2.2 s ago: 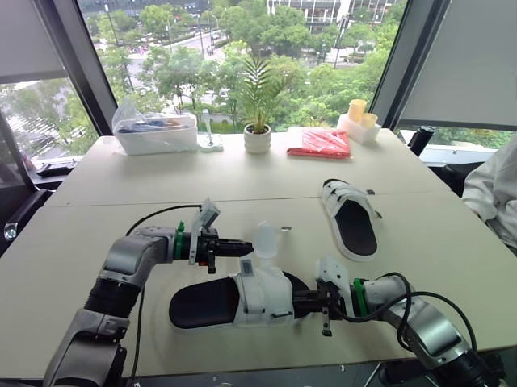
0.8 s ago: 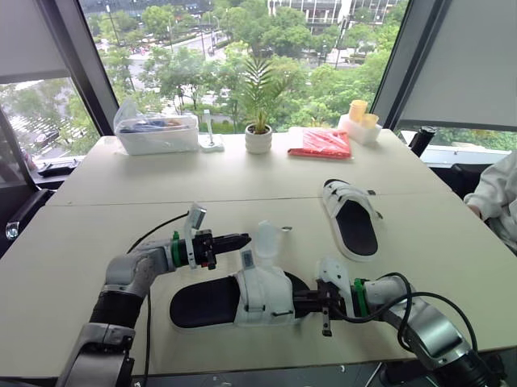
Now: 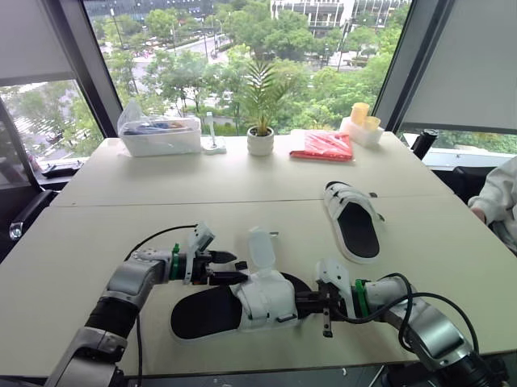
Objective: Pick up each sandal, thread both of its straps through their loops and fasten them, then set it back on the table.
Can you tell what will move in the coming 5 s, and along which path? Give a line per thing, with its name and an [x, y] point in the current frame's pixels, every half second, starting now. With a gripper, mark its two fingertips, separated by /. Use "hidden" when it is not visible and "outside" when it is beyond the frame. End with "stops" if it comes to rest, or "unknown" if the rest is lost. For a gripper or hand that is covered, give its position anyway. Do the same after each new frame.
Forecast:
left gripper: [238, 257]/[248, 277] [247, 238]/[249, 243] [264, 240]/[265, 242] [290, 228]/[290, 230] [285, 204]/[285, 206] [279, 198]/[279, 199] [298, 266]/[298, 270] [302, 272]/[298, 314] [298, 289]/[282, 345] [286, 281]/[272, 334] [230, 256]/[234, 289]

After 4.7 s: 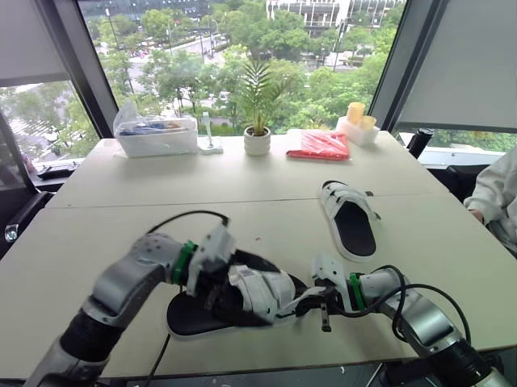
white sandal with black insole: [238, 303] [238, 303] [238, 303] [237, 298] [235, 291] stops
left gripper: [281, 272]/[271, 324] [204, 248]/[216, 272] [218, 303]/[222, 317] [243, 289]/[244, 294] [252, 279]/[253, 283] [255, 271]/[255, 274] [272, 275]/[272, 280] [285, 270]/[287, 306] [299, 278]/[305, 298] [282, 310]/[282, 316] [262, 331]/[257, 351]
right gripper: [271, 298]/[271, 302] [271, 298]/[271, 302] [271, 298]/[271, 302] [267, 295]/[267, 300] [261, 290]/[261, 295] stops

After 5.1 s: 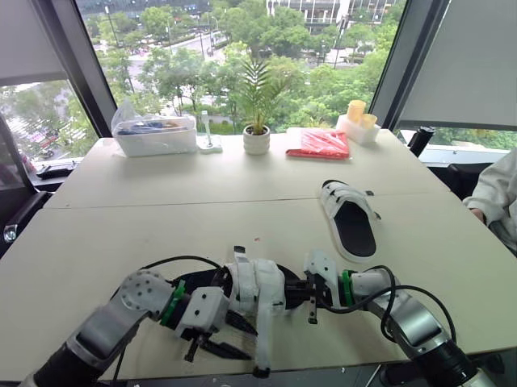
left gripper: [258, 335]/[252, 359] [251, 333]/[255, 361] [257, 344]/[259, 356] [260, 340]/[265, 357] [277, 334]/[281, 347] [284, 323]/[284, 326] [282, 282]/[282, 285] [284, 256]/[284, 258] [286, 263]/[286, 266] [284, 269]/[284, 271] [280, 268]/[280, 270]

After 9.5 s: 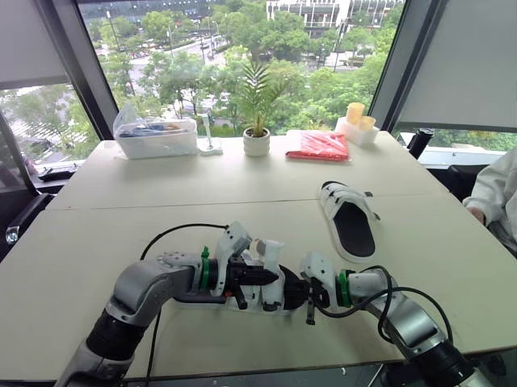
left gripper: [279, 276]/[278, 278] [280, 274]/[279, 276] [280, 272]/[280, 274] [281, 270]/[281, 273] [278, 275]/[278, 277] [275, 277]/[275, 279] [278, 277]/[277, 280] [284, 280]/[283, 283] [284, 303]/[282, 306] [276, 306]/[279, 320] [269, 309]/[275, 334]

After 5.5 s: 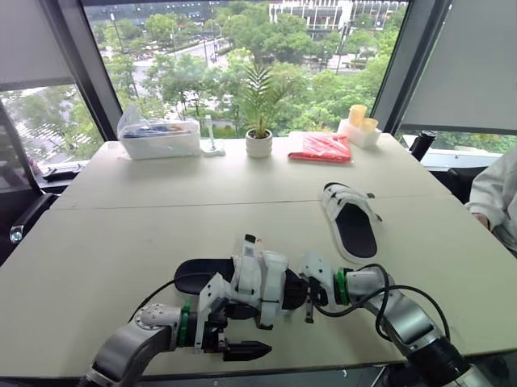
white sandal with black insole: [241, 283] [242, 284] [242, 284] [242, 281] [243, 275] [244, 272] [245, 270] [247, 269] [246, 269] stops
left gripper: [262, 312]/[272, 348] [269, 347]/[274, 365] [275, 360]/[274, 364] [274, 289]/[274, 293] [281, 271]/[281, 274] [286, 262]/[292, 281] [288, 228]/[293, 242] [262, 221]/[262, 224] [225, 235]/[226, 240] [232, 231]/[234, 241] [245, 254]/[245, 256]
right gripper: [260, 287]/[260, 292] [262, 288]/[262, 293] [263, 289]/[263, 294] [260, 291]/[260, 296] [259, 292]/[259, 297] [262, 292]/[262, 297] [264, 295]/[264, 300] [267, 296]/[267, 301] [273, 295]/[273, 299] [291, 288]/[291, 293] [306, 275]/[306, 279]

